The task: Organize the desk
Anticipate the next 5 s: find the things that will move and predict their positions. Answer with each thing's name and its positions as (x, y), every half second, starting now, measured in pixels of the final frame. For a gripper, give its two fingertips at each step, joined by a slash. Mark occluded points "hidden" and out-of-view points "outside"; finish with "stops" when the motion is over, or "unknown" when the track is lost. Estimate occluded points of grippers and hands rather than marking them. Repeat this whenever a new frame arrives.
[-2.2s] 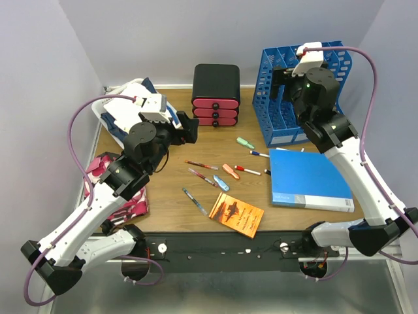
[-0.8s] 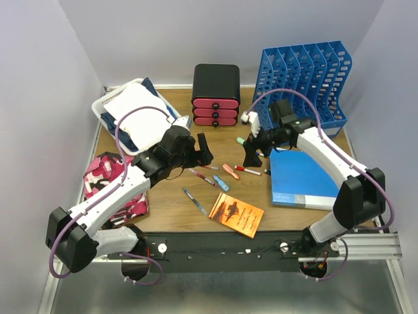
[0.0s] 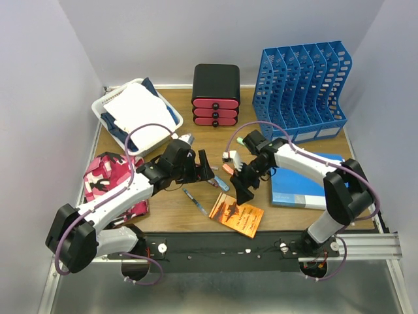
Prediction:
orange paperback book: (236, 215) (236, 215) (236, 215) (237, 215) (239, 215) (243, 184) (245, 148) (242, 146) (223, 158) (217, 163) (234, 154)
robot's left gripper: (195, 178)/(214, 175) (192, 194)/(209, 191) (207, 213)/(215, 211) (217, 224)/(221, 223) (221, 225)/(225, 224) (219, 179)/(233, 180) (209, 148)/(226, 152) (235, 135)/(237, 136) (215, 155)/(216, 159) (214, 163)/(215, 167) (220, 164)/(221, 168)
robot's right gripper: (238, 203)/(242, 190) (233, 206)/(237, 196) (231, 206)/(236, 198) (230, 206)/(234, 199) (234, 201)/(234, 201) (241, 164)/(241, 164) (251, 133)/(251, 133) (249, 130)/(249, 130) (248, 153)/(250, 131) (241, 173)/(235, 149) (229, 175)/(222, 157)

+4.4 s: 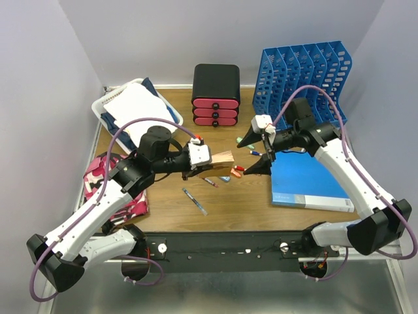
orange paperback book: (215, 164) (232, 155) (249, 146) (269, 126) (284, 102) (278, 95) (276, 98) (275, 105) stops
robot's left gripper: (213, 162)/(214, 167) (220, 164)/(220, 168) (214, 146)/(222, 171) (198, 145)/(213, 162) (193, 146)/(210, 163) (191, 146)/(208, 163) (190, 146)/(207, 162) (190, 147)/(207, 163) (196, 148)/(213, 161) (240, 160)/(255, 161) (262, 186)/(278, 184)
robot's right gripper: (244, 171)/(238, 147) (230, 176)/(222, 154) (235, 161)/(235, 156) (283, 113)/(288, 112) (287, 95)/(291, 95) (281, 87)/(285, 87) (273, 92)/(276, 91) (266, 96)/(281, 93) (272, 93)/(290, 90) (300, 142)/(318, 141) (305, 166)/(321, 167)

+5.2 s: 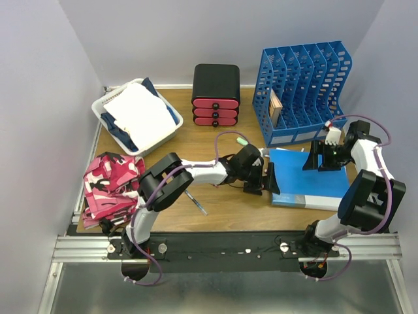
blue folder: (310, 180) (312, 178) (309, 163) (286, 146) (271, 129) (289, 112) (306, 95) (323, 76) (326, 56) (326, 43) (331, 31)
robot's left gripper: (263, 194)/(279, 192) (279, 192)/(281, 192) (282, 178)/(282, 178) (252, 146)/(252, 146) (239, 139)/(239, 139) (233, 132)/(233, 132) (209, 98)/(216, 85) (197, 116)/(210, 111) (191, 122)/(206, 122) (184, 121)/(200, 123) (182, 122)/(199, 124)
robot's right gripper: (304, 168)/(318, 170) (302, 168)/(315, 169) (311, 159)/(326, 153) (286, 162)/(294, 140) (252, 167)/(257, 142) (256, 139)/(257, 137) (284, 114)/(287, 112) (328, 85)/(332, 84) (321, 60)/(324, 60) (330, 40)/(333, 40) (332, 29)/(335, 30)

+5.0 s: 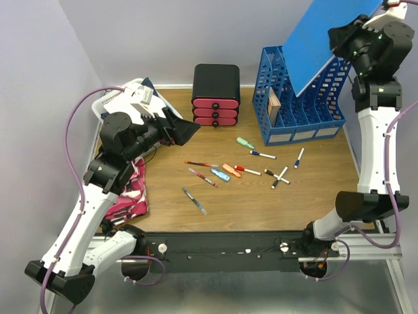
blue folder: (330, 31) (346, 33) (342, 43) (327, 62) (307, 73) (300, 73) (298, 78) (296, 82) stops
robot's left gripper: (182, 122)/(199, 124) (181, 122)/(198, 124) (180, 124)/(197, 125) (181, 124)/(197, 125) (181, 125)/(197, 126) (180, 128)/(196, 128) (182, 131)/(198, 129) (185, 130)/(202, 126) (191, 119)/(208, 113) (207, 112)/(218, 109) (214, 106)/(218, 105)
robot's right gripper: (332, 29)/(335, 30) (348, 30)/(350, 32) (347, 43)/(349, 44) (327, 66)/(329, 67) (304, 73)/(306, 72) (295, 79)/(298, 78) (294, 85)/(296, 84) (290, 90)/(304, 84) (294, 82)/(312, 73) (283, 126)/(296, 113) (280, 135)/(291, 123)

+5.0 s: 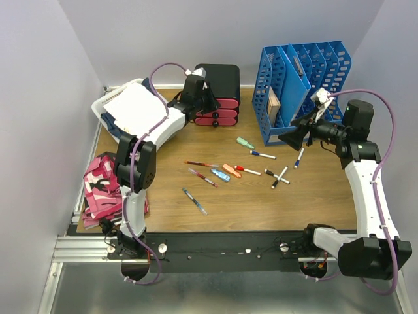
pink drawer with black knob: (216, 102) (215, 110) (215, 115) stops
green highlighter: (245, 143) (245, 143) (245, 143) (245, 143) (245, 143) (245, 143) (247, 147) (249, 136) (236, 122) hidden hidden
robot's left gripper: (214, 106)/(218, 105) (212, 124)/(217, 123) (205, 131)/(221, 127) (180, 137)/(200, 135) (166, 162)/(185, 158) (169, 168)/(187, 161) (174, 170)/(189, 161) (181, 172)/(194, 162) (188, 173)/(202, 163) (203, 176)/(215, 167) (216, 178)/(224, 172)
robot's right gripper: (280, 135)/(291, 123) (279, 140)/(290, 127) (260, 151)/(268, 138) (247, 139)/(255, 133) (243, 142)/(250, 138) (241, 147)/(248, 143) (246, 148)/(248, 146) (249, 138)/(252, 136) (243, 124)/(245, 121) (216, 123)/(223, 111) (235, 139)/(243, 127)

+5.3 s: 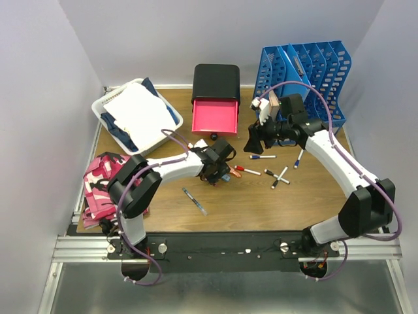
light blue highlighter: (220, 175) (220, 176) (216, 174) (209, 151) (208, 115) (219, 126) stops
orange highlighter: (232, 171) (232, 171) (232, 171) (232, 171) (232, 171) (232, 171) (232, 171) (232, 171) (231, 169) (229, 166) (226, 158)
robot's left gripper: (218, 179)/(226, 173) (219, 180)/(225, 176) (212, 183)/(217, 180) (204, 153)/(209, 149) (212, 112)/(216, 108) (210, 119)/(220, 108) (181, 128)/(199, 116) (164, 157)/(182, 148) (162, 154)/(181, 146) (166, 154)/(183, 147) (168, 155)/(185, 149)
robot's right gripper: (244, 149)/(252, 140) (246, 153)/(254, 145) (246, 157)/(254, 148) (247, 163)/(254, 155) (247, 164)/(254, 155) (241, 170)/(247, 160) (233, 175)/(237, 162) (227, 176)/(231, 163) (226, 173)/(228, 167) (226, 178)/(227, 174) (218, 145)/(218, 140)

